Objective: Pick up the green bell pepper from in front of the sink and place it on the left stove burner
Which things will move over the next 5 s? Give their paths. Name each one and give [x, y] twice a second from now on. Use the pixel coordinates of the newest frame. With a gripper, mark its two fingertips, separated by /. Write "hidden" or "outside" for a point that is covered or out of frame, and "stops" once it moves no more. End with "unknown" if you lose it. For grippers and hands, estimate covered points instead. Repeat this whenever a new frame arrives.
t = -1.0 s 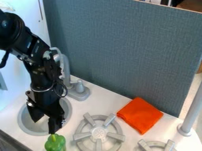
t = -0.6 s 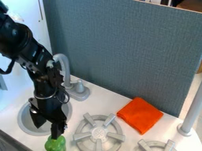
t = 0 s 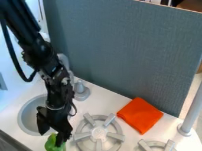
green bell pepper: [56, 145] [55, 145] [55, 145] [51, 141] [71, 123] [99, 115] [98, 126] [100, 126] [100, 126] [98, 126] [98, 126]
black robot gripper: [43, 134]/[58, 146] [42, 135]/[55, 147] [47, 141]/[51, 145] [45, 137]/[48, 140] [64, 118]/[68, 121] [94, 111]/[97, 113] [94, 120]/[98, 123] [97, 120]/[102, 123] [96, 117]/[106, 125] [90, 113]/[104, 126] [83, 119]/[98, 133]

